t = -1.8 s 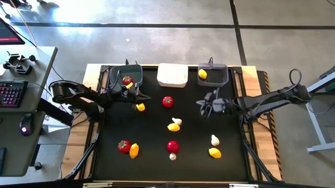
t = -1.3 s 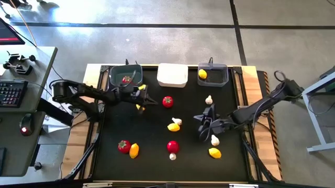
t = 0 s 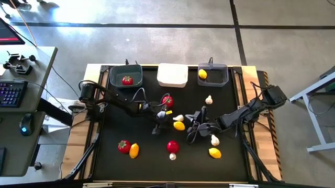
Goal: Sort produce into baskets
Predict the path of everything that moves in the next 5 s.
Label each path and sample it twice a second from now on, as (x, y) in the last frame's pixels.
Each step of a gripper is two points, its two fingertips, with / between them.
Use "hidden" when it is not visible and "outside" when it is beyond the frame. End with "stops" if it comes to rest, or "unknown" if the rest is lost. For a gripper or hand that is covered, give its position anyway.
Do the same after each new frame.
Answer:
yellow lemon: (179, 126) (181, 125) (181, 125) (181, 125) (183, 118) (184, 110) (193, 91) (194, 80) (205, 76) (215, 75) (214, 74)
left gripper: (172, 124)/(172, 123) (173, 123)/(173, 122) (173, 123)/(173, 121) (169, 121)/(170, 120) (169, 116)/(170, 115) (169, 111)/(170, 110) (172, 102)/(172, 101) stops
right gripper: (185, 115)/(187, 130) (184, 120)/(187, 131) (182, 120)/(178, 130) (184, 122)/(179, 130) (185, 114)/(181, 122) (186, 106)/(182, 114) (195, 87)/(191, 96) (195, 76)/(192, 84) (205, 72)/(203, 80) (213, 71)/(212, 80) (213, 70)/(212, 79)

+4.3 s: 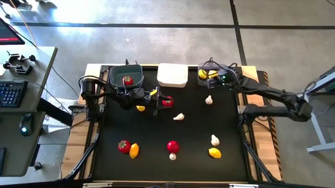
left gripper: (172, 100)/(172, 99) (172, 100)/(172, 99) (172, 100)/(172, 99) (172, 100)/(172, 99) (172, 100)/(172, 99) (169, 101)/(169, 100) (153, 112)/(154, 110) (137, 124)/(139, 121) (129, 137)/(135, 132) (123, 148)/(131, 142) (124, 148)/(134, 142)
right gripper: (211, 70)/(210, 79) (214, 72)/(213, 80) (211, 70)/(211, 78) (211, 71)/(211, 79) (210, 71)/(209, 81) (206, 74)/(205, 84) (200, 83)/(202, 93) (196, 90)/(199, 100) stops

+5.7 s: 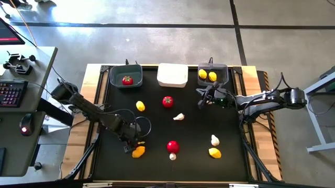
red tomato: hidden hidden (140, 127) (139, 128) (139, 128) (139, 127) (140, 126) (140, 125) (139, 120) (138, 115) (130, 95)
left gripper: (129, 145)/(138, 138) (133, 137)/(142, 129) (135, 133)/(143, 125) (135, 133)/(143, 124) (136, 133)/(143, 124) (136, 133)/(144, 124) (137, 132)/(145, 124) (137, 130)/(145, 122) (136, 125)/(144, 117) (136, 120)/(144, 112) (128, 100)/(136, 93)

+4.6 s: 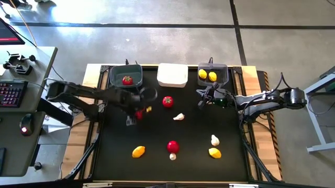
red tomato: (138, 114) (128, 91) (118, 75) (118, 73) (119, 73) (120, 72) (121, 71) stops
left gripper: (136, 119)/(143, 111) (126, 96)/(134, 90) (117, 79)/(125, 75) (116, 76)/(125, 74) (116, 76)/(128, 77) (116, 74)/(128, 76) (117, 73)/(128, 75) (118, 73)/(129, 76) (119, 74)/(130, 77) (124, 78)/(134, 79) (138, 93)/(145, 90)

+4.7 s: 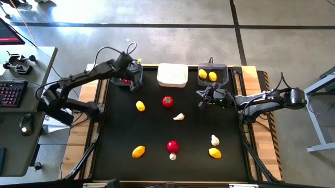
white garlic bulb: (179, 117) (179, 117) (179, 117) (179, 117) (179, 117) (179, 117) (181, 119) (181, 118) (175, 87) (172, 84) (169, 80)
red tomato: (167, 102) (167, 102) (167, 102) (167, 102) (167, 102) (168, 101) (173, 99) stops
left gripper: (130, 84)/(140, 83) (143, 99)/(149, 96) (147, 115)/(153, 112) (160, 126)/(167, 120) (170, 126)/(176, 118) (172, 124)/(177, 115) (177, 123)/(182, 116) (178, 122)/(182, 116) (173, 90)/(176, 85) (170, 87)/(174, 81) (167, 84)/(172, 78)
right gripper: (196, 92)/(199, 101) (193, 97)/(194, 98) stops

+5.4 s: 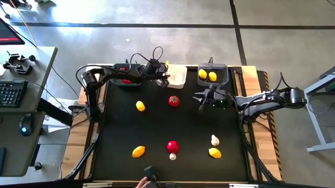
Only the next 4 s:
yellow lemon: (140, 106) (140, 106) (140, 106) (140, 106) (140, 106) (140, 106) (140, 106) (140, 107) (147, 99)
left gripper: (164, 81)/(170, 75) (168, 80)/(170, 76) (163, 83)/(163, 80) (148, 90)/(148, 88) (147, 88)/(147, 87) (147, 88)/(147, 87) (142, 90)/(142, 88) stops
right gripper: (194, 93)/(193, 97) (195, 91)/(192, 96) (192, 90)/(189, 96) (180, 92)/(179, 98) (158, 99)/(155, 105) (148, 98)/(144, 107) (142, 99)/(138, 110) (141, 102)/(137, 111) (148, 95)/(144, 103)

